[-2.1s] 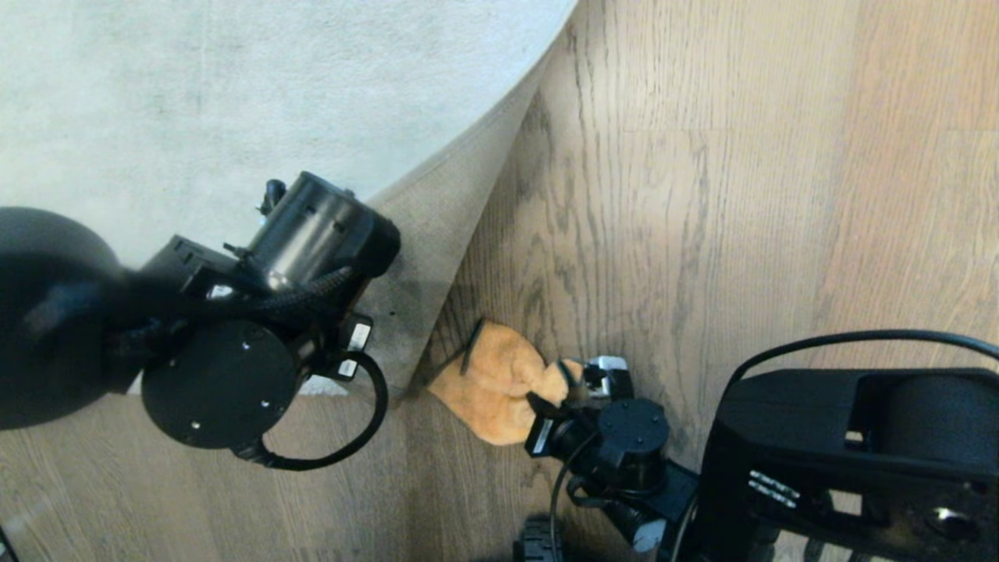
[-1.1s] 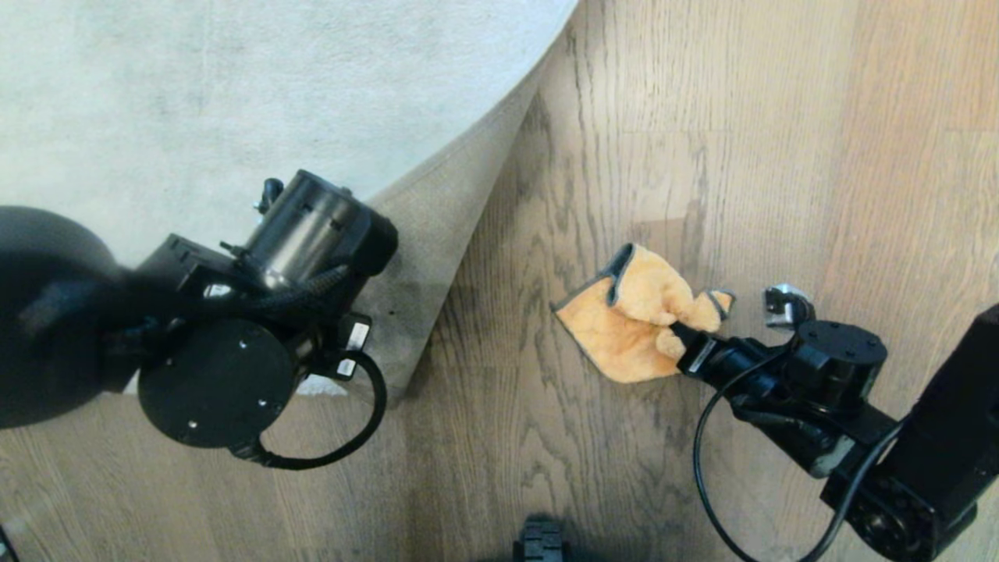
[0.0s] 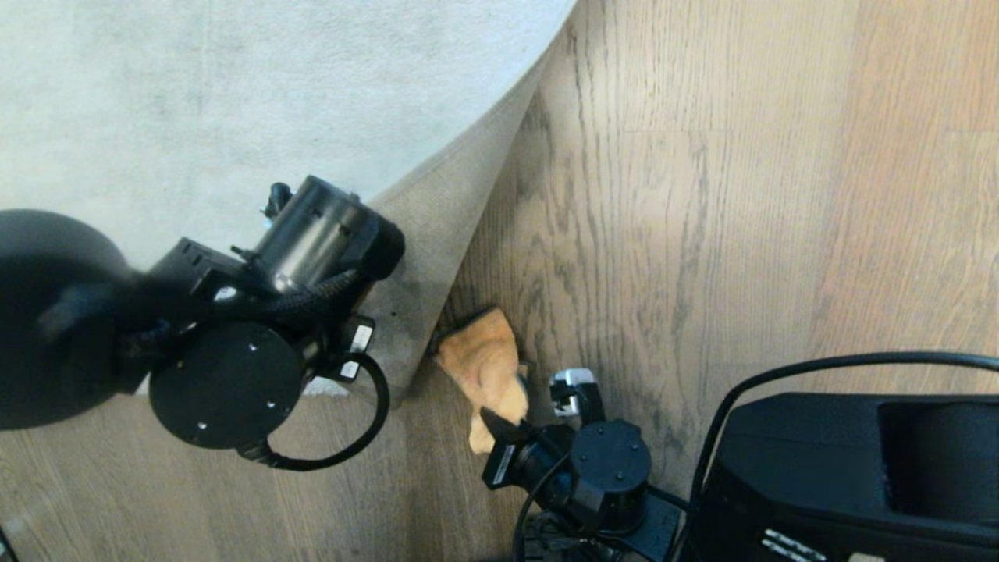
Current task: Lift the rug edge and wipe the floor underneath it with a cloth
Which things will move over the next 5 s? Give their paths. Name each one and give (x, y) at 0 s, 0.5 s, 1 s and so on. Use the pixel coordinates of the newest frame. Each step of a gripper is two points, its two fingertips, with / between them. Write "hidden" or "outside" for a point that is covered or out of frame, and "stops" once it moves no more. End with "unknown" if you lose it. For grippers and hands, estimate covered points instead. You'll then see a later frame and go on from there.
orange cloth with grey trim: (485, 376) (530, 361) (596, 339) (662, 317) (749, 288) (838, 277) (904, 290) (955, 325) (979, 411) (960, 475) (928, 527)
robot's right gripper: (489, 405)/(493, 405) (559, 371)/(563, 371) (677, 339)/(681, 341) (706, 329)/(710, 330) (771, 313)/(776, 314) (871, 296)/(877, 296) (953, 304)/(959, 305) outside outside outside outside

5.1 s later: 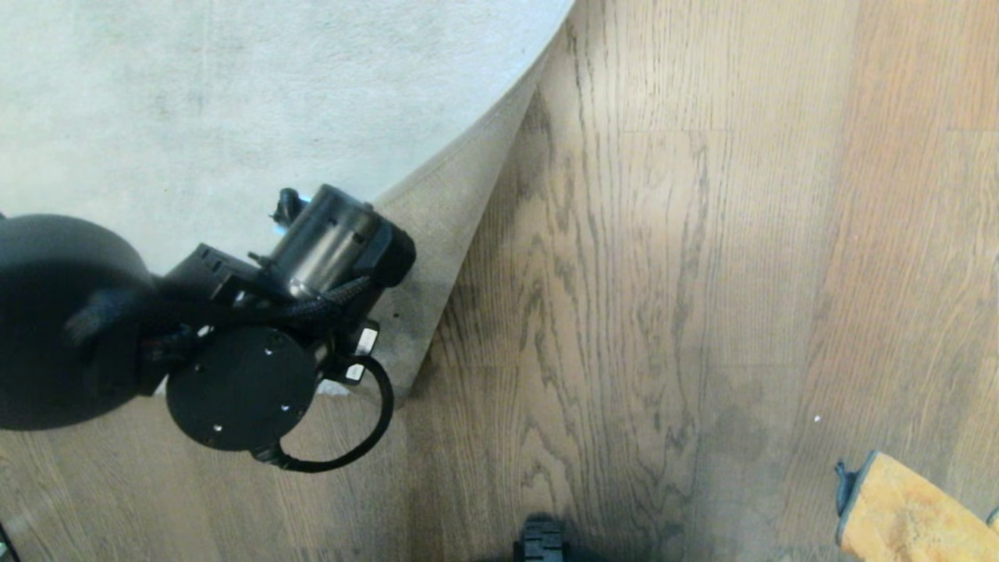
light grey rug: (258, 184) (259, 184) (260, 184) (261, 184) (264, 184) (269, 183) (274, 183) (277, 183) (278, 183) (283, 183) (295, 190)
orange cloth with grey trim: (924, 534) (941, 529) (958, 518) (972, 505) stops
robot's left gripper: (327, 335)/(337, 338) (329, 335)/(340, 338) (331, 335)/(341, 338) (331, 333)/(341, 336) (337, 328)/(347, 331) (356, 314)/(367, 317) (356, 311)/(368, 313) (365, 312)/(377, 314) (348, 309)/(400, 318) (347, 322)/(441, 330) (354, 317)/(466, 310)

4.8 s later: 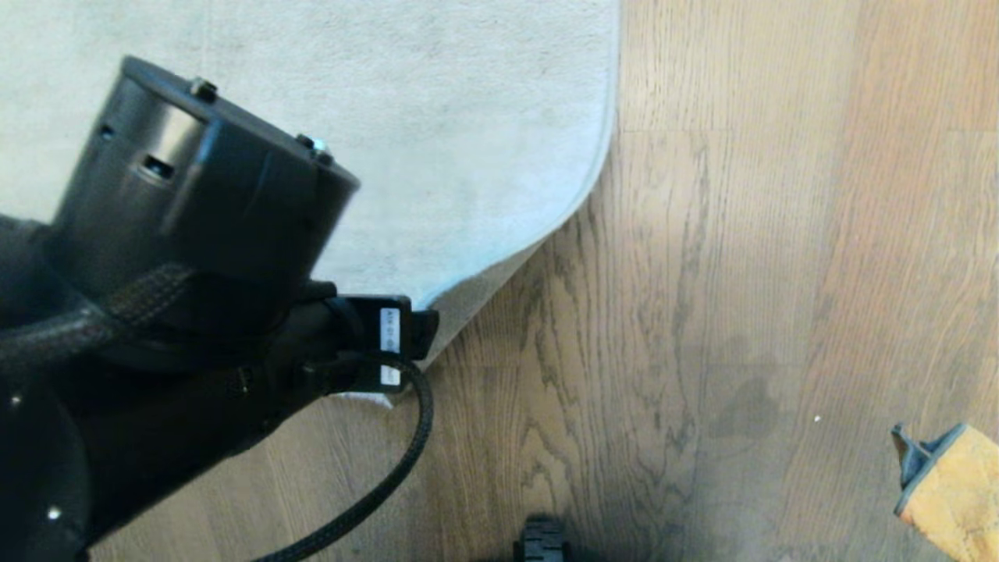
light grey rug: (287, 184) (304, 198) stops
robot's left gripper: (352, 328)/(458, 329) (347, 315)/(463, 301) (339, 346)/(457, 338) (407, 369)/(468, 370) (527, 425)/(530, 425) (578, 415)/(580, 415) (555, 424)/(557, 425) (546, 403)/(548, 404) (533, 388)/(535, 388) (526, 364)/(527, 364) (451, 355)/(453, 355)

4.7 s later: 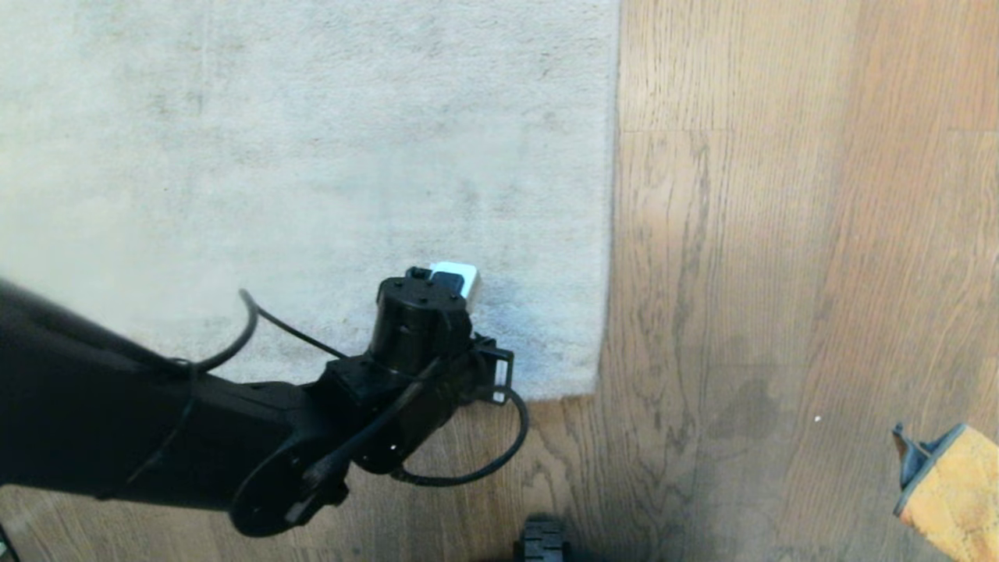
robot's left gripper: (501, 357)/(502, 358) (394, 344)/(396, 344) (239, 383)/(241, 383) (108, 463)/(110, 463) (86, 535)/(89, 536) outside outside stops

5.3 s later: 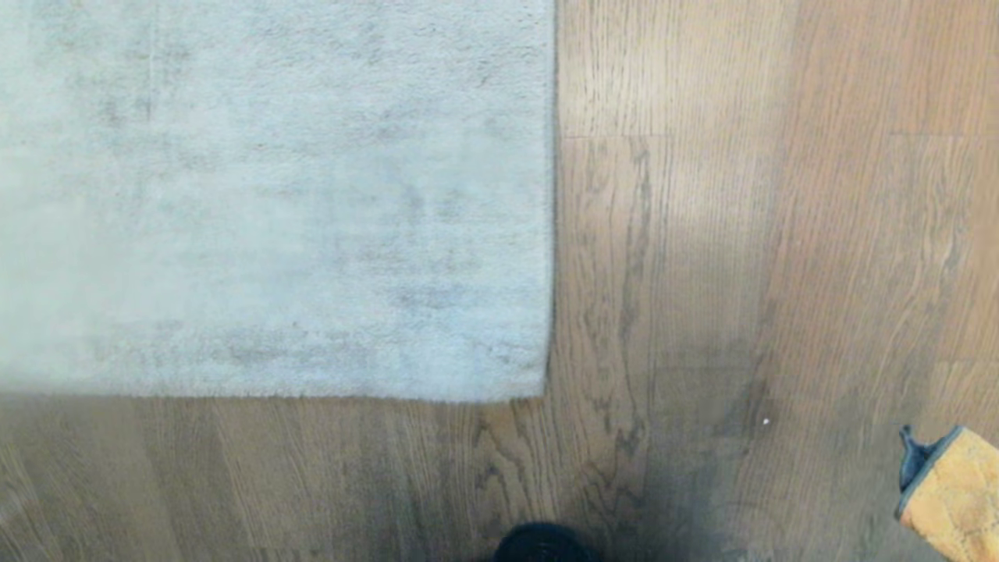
light grey rug: (276, 198) (235, 198) (208, 200) stops
orange cloth with grey trim: (974, 504) (974, 504) (974, 504) (972, 506) (969, 508) (958, 511) (930, 449) (843, 306) (835, 196) (898, 155) (903, 151)
robot's right gripper: outside outside outside outside outside outside outside (866, 319)/(872, 318) (879, 181)/(885, 181) (968, 142)/(976, 143) (954, 146)/(961, 147)

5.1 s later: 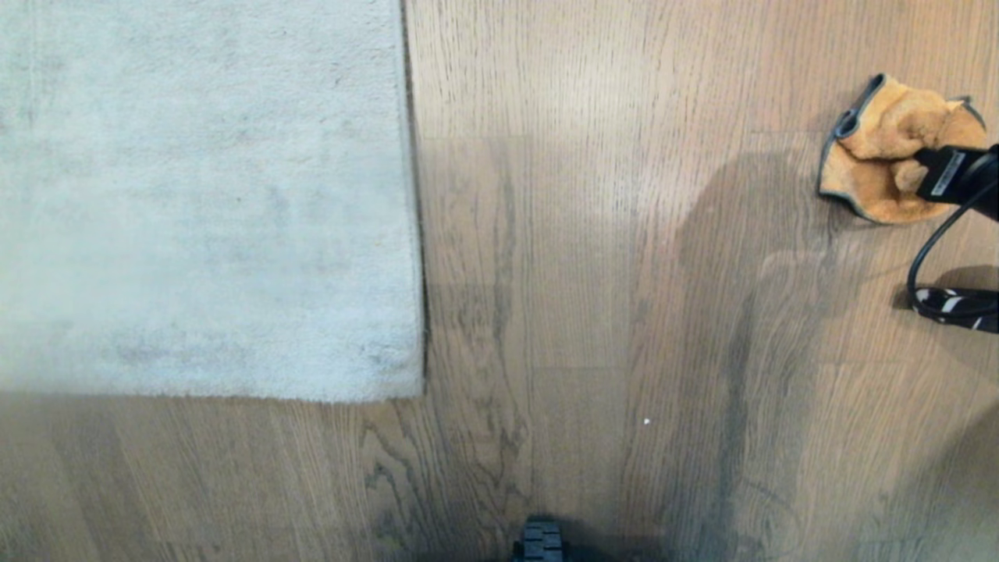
robot's right gripper: (944, 148)/(952, 149) (931, 163)/(938, 164) (920, 162)/(974, 167) (934, 230)/outside (959, 329)/outside outside outside outside outside outside outside

